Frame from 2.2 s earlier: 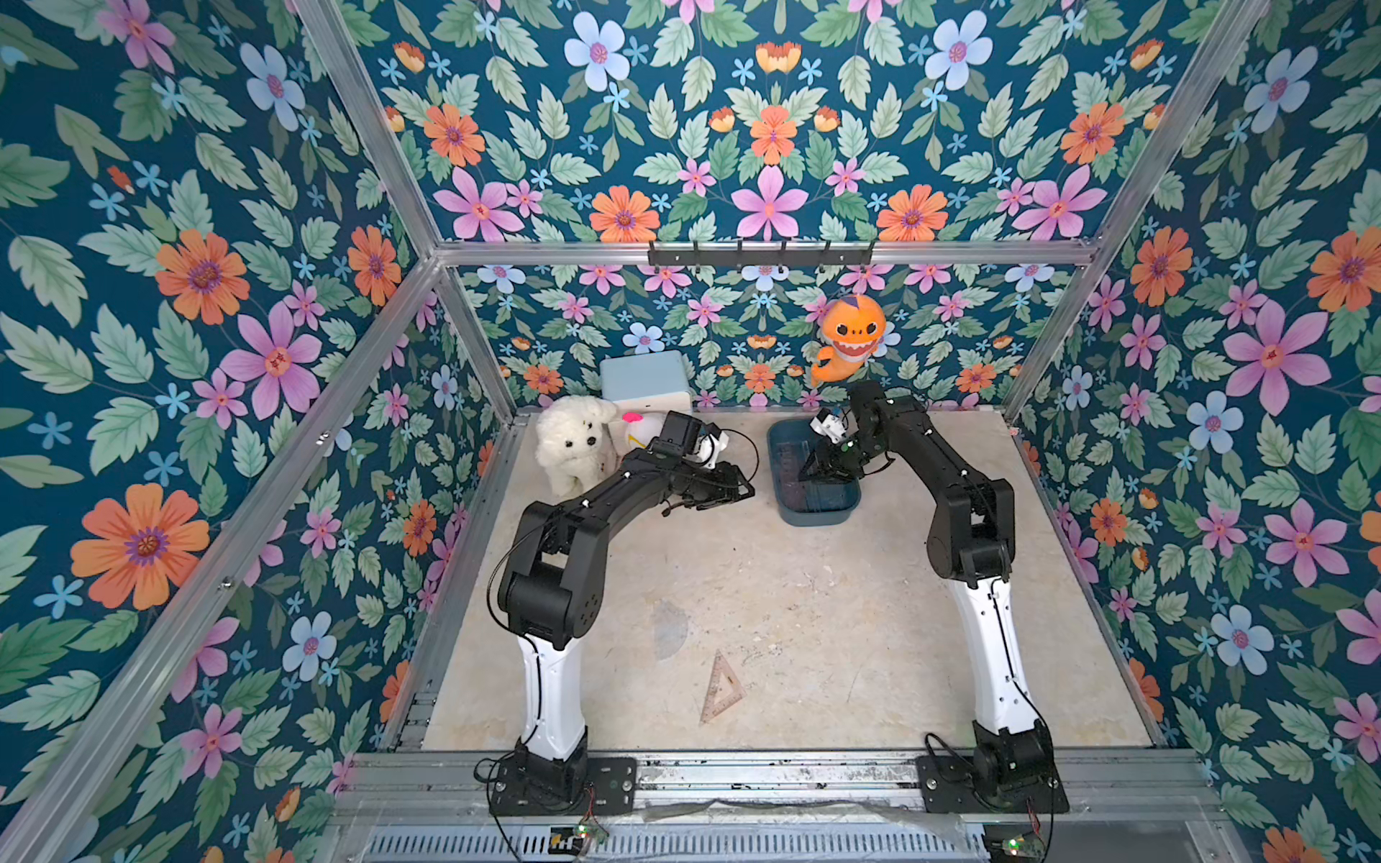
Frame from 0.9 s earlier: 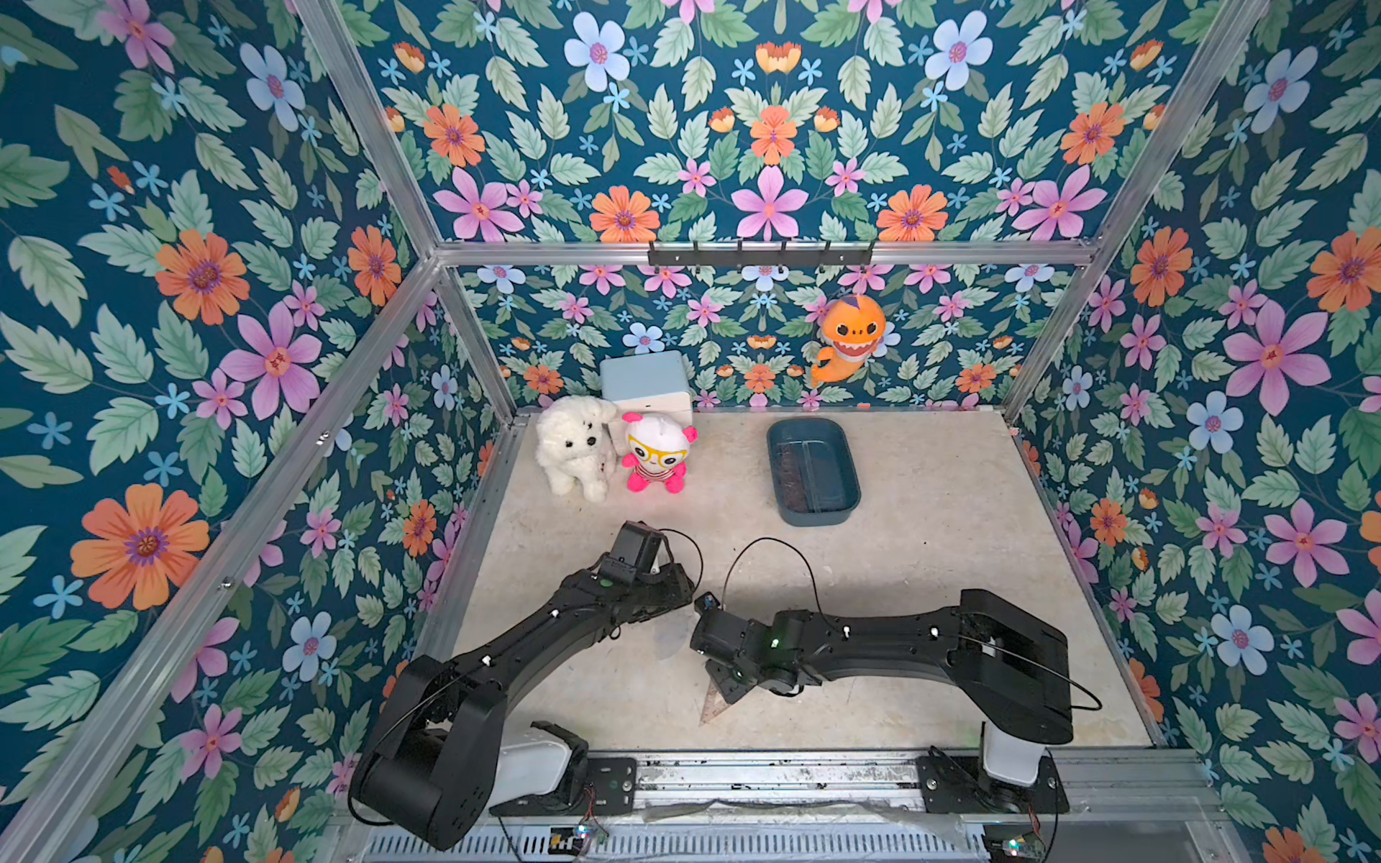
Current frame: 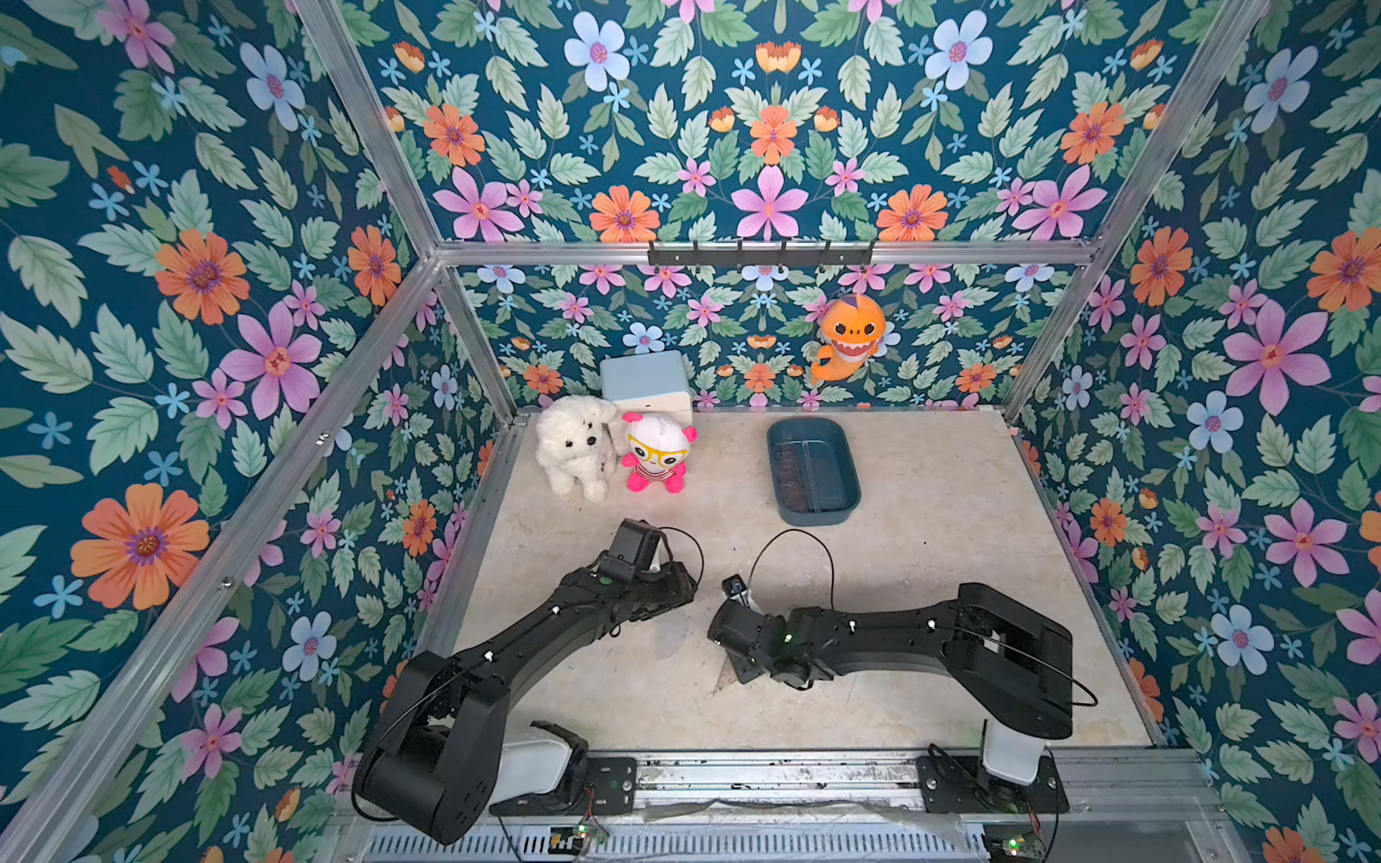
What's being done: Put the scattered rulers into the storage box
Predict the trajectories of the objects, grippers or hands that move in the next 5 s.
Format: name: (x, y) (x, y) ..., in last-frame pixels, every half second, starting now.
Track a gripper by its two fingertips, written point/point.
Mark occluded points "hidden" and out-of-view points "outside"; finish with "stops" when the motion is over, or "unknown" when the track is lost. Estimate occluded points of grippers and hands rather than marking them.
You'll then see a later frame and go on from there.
brown translucent triangle ruler: (732, 665) (764, 629) (787, 614) (793, 617) (793, 616) (793, 613) (796, 608) (794, 608) (791, 607) (789, 592) (801, 553)
robot's left gripper: (671, 596)/(695, 587) (688, 606)/(710, 597) (709, 603)/(731, 595) (734, 611)/(757, 606) (741, 613)/(765, 609) (749, 618)/(772, 613) (765, 621)/(783, 617) (760, 614)/(778, 610) (767, 613)/(767, 613) (770, 592)/(770, 591) (783, 549)/(784, 549)
robot's right gripper: (748, 650)/(754, 646) (780, 615)/(787, 614) (804, 609)/(814, 609) (813, 622)/(814, 622) (811, 621)/(812, 621) (809, 620)/(810, 620) (807, 618)/(808, 619) (806, 618)/(807, 618) (805, 617)/(806, 618) (829, 592)/(838, 596) (828, 528)/(836, 543)

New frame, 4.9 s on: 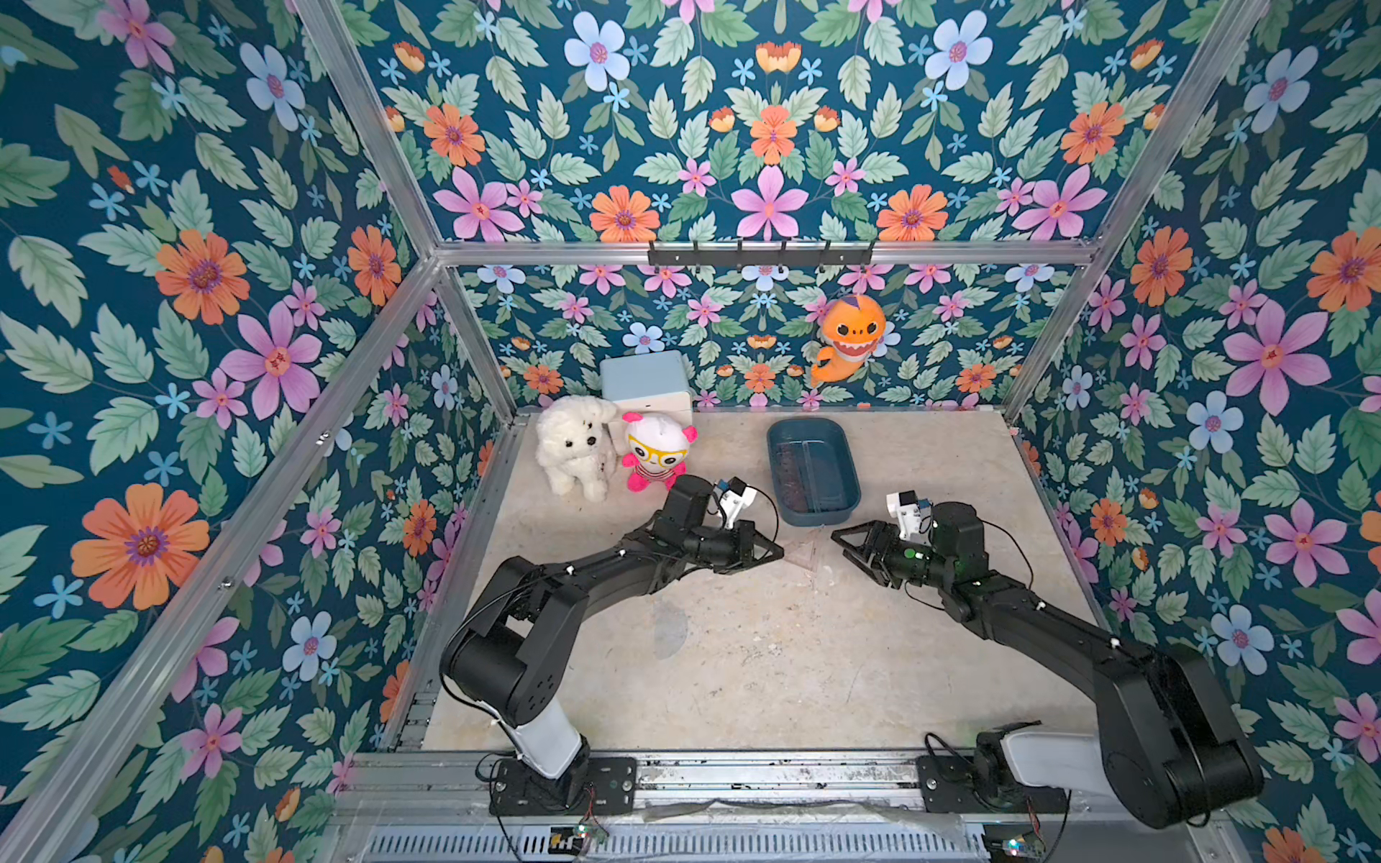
brown translucent triangle ruler: (801, 554) (802, 542) (807, 507) (815, 464) (810, 463) (808, 467) (805, 475) (805, 481) (805, 481) hidden (805, 481)
robot's left gripper: (782, 552)/(783, 552) (783, 541)/(784, 541) (775, 532)/(787, 526) (735, 513)/(757, 507) (728, 513)/(750, 507) (725, 512)/(746, 505) (724, 512)/(744, 505) (722, 505)/(742, 498) (700, 511)/(723, 503) (654, 563)/(686, 552) (635, 597)/(668, 582)
robot's right gripper: (833, 536)/(842, 551) (813, 512)/(814, 520) (811, 495)/(811, 496) (826, 442)/(827, 442) (816, 449)/(816, 449) (810, 446)/(818, 451) (809, 429)/(821, 436) (811, 431)/(826, 437) (803, 473)/(820, 475) (759, 532)/(777, 530) (737, 559)/(756, 555)

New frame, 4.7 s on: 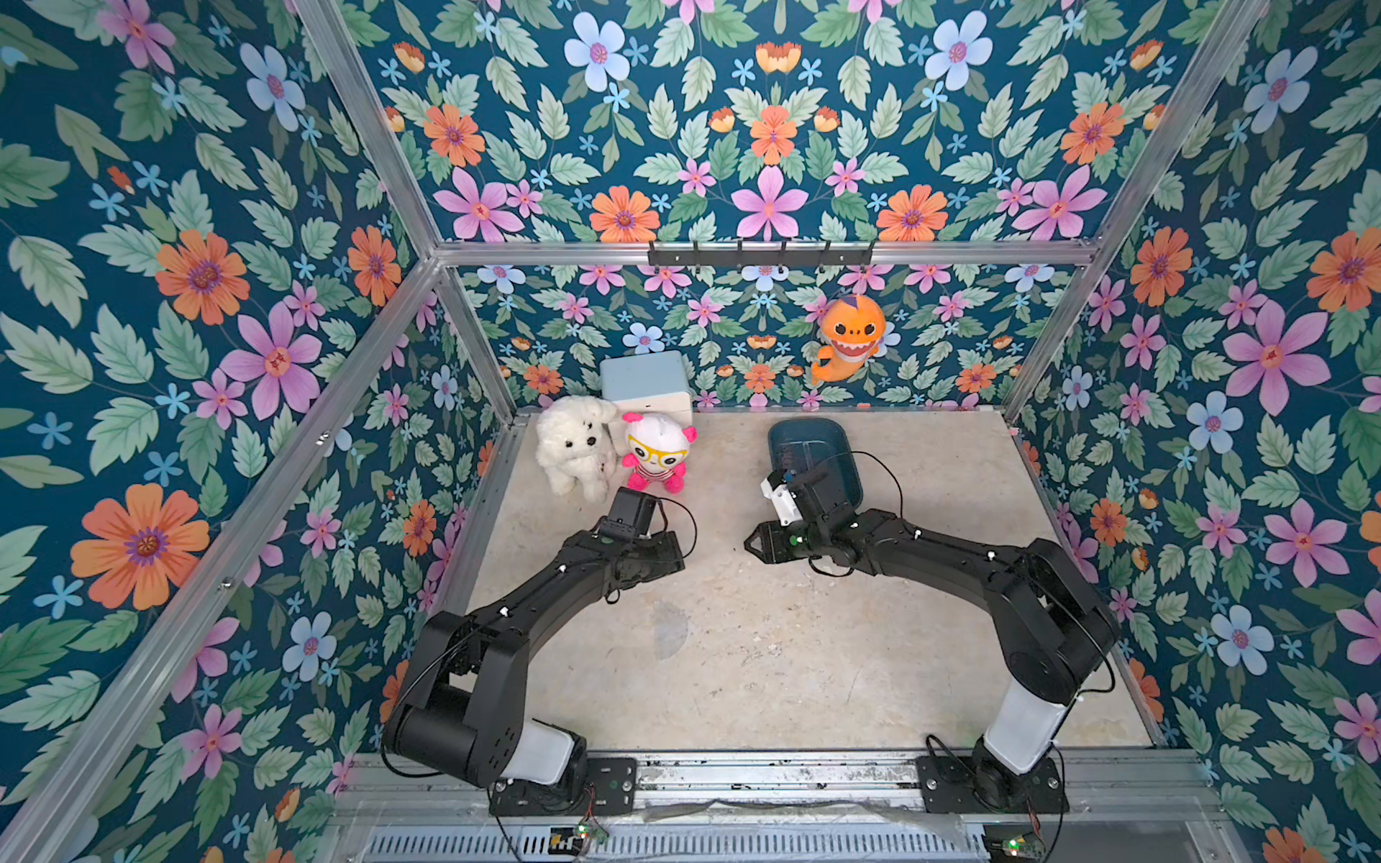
clear plastic protractor: (669, 630) (669, 630) (669, 630) (669, 630) (676, 626) (688, 620) (695, 612) stops
robot's left gripper: (646, 567)/(679, 556) (636, 603)/(668, 586) (636, 610)/(666, 591) (639, 638)/(670, 618) (658, 637)/(686, 623) (676, 623)/(703, 613) (669, 609)/(697, 600) (683, 598)/(710, 589) (673, 607)/(698, 597) (681, 603)/(705, 593) (683, 601)/(707, 591)
robot's right gripper: (746, 544)/(765, 541) (723, 565)/(741, 560) (709, 574)/(727, 568) (692, 591)/(705, 588) (695, 607)/(707, 604) (706, 604)/(716, 603) (706, 586)/(716, 585) (715, 587)/(722, 587) stops

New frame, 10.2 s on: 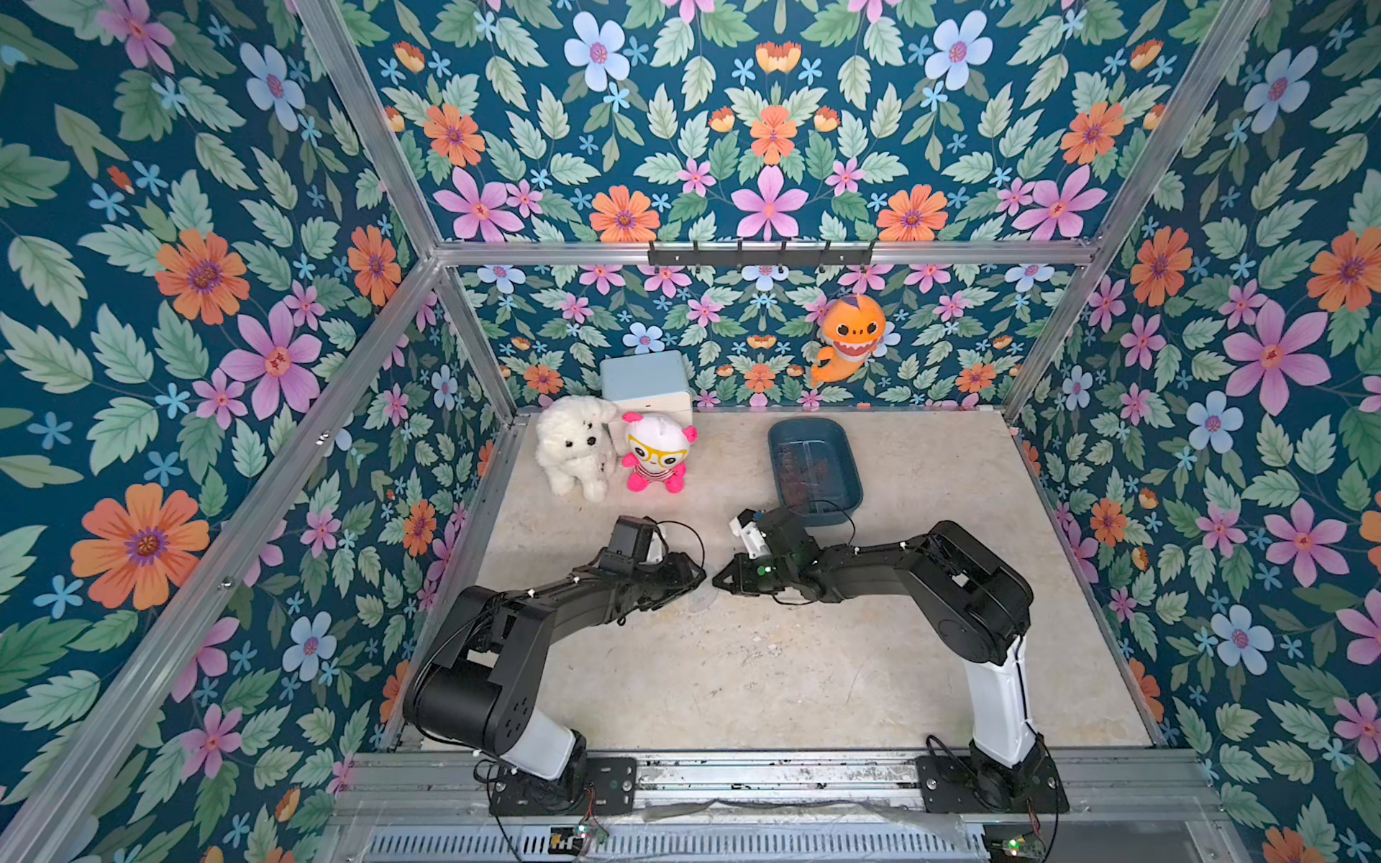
clear plastic protractor: (699, 591) (699, 591) (699, 591) (699, 589) (703, 588) (723, 540) (723, 515) (728, 512) (729, 508) (757, 488) (800, 452)
robot's left gripper: (680, 591)/(702, 579) (680, 588)/(702, 576) (680, 587)/(702, 575) (697, 581)/(715, 571) (703, 584)/(704, 583) (723, 525)/(724, 524) (718, 508)/(719, 507) (721, 501)/(722, 500) (725, 499)/(725, 498) (719, 494)/(730, 476) (705, 484)/(724, 470)
robot's right gripper: (716, 582)/(717, 582) (717, 583)/(718, 583) (719, 584)/(720, 585) (718, 585)/(719, 585) (733, 578)/(733, 579) (752, 534)/(756, 543) (749, 517)/(748, 527) (738, 512)/(737, 523) (730, 517)/(730, 519) (757, 501)/(757, 502) (806, 452)/(806, 453)

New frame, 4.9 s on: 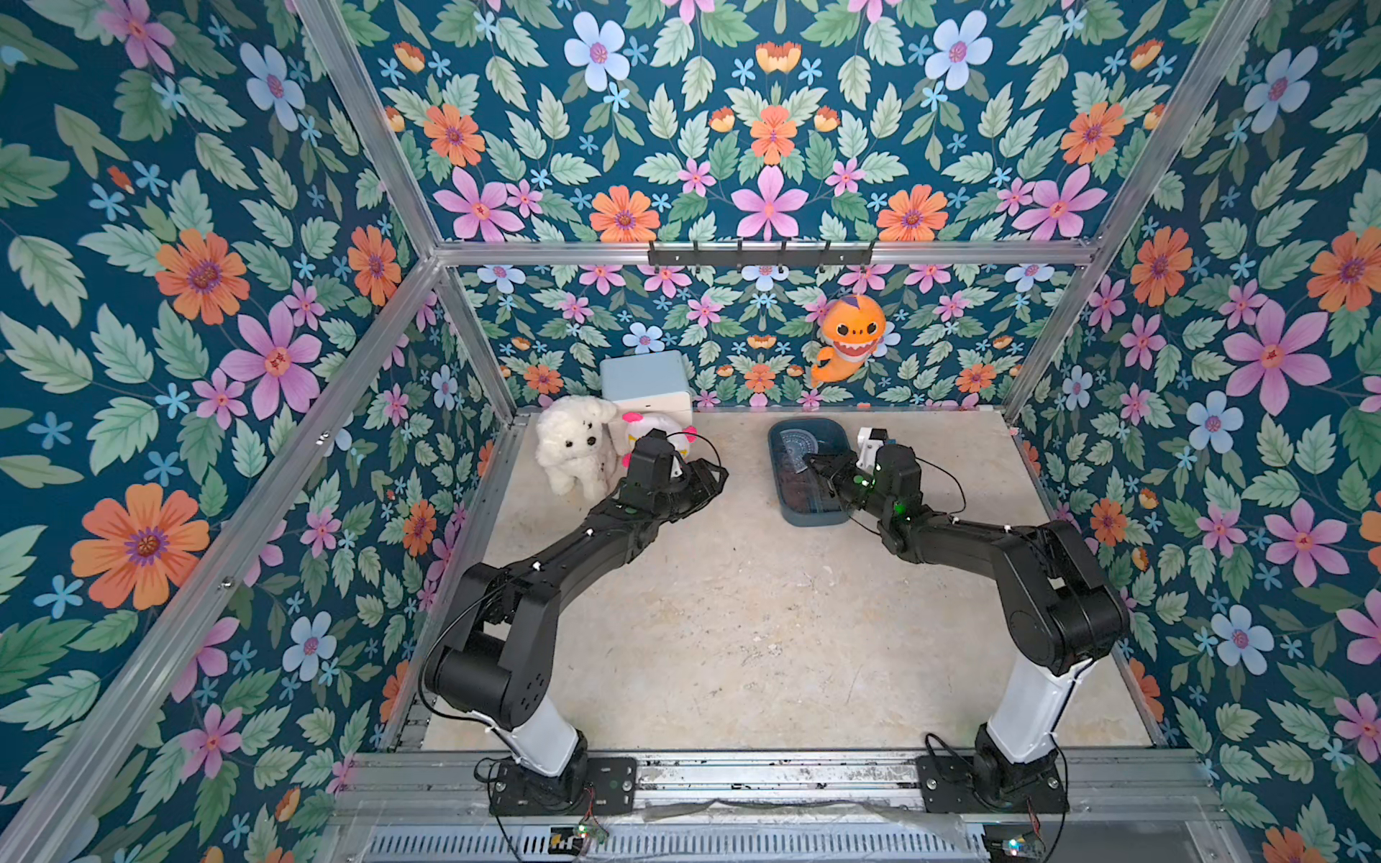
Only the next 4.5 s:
robot's left gripper: (706, 485)/(725, 471) (697, 485)/(716, 472) (692, 488)/(710, 475) (689, 486)/(706, 472) (674, 479)/(704, 461) (582, 534)/(636, 534) (564, 528)/(617, 528) (545, 527)/(596, 521) stops
robot's right gripper: (806, 458)/(806, 458) (798, 462)/(799, 463) (791, 466)/(791, 467) (790, 464)/(798, 472) (805, 450)/(819, 463) (909, 540)/(965, 542) (952, 536)/(1008, 552) (949, 521)/(1000, 536) stops

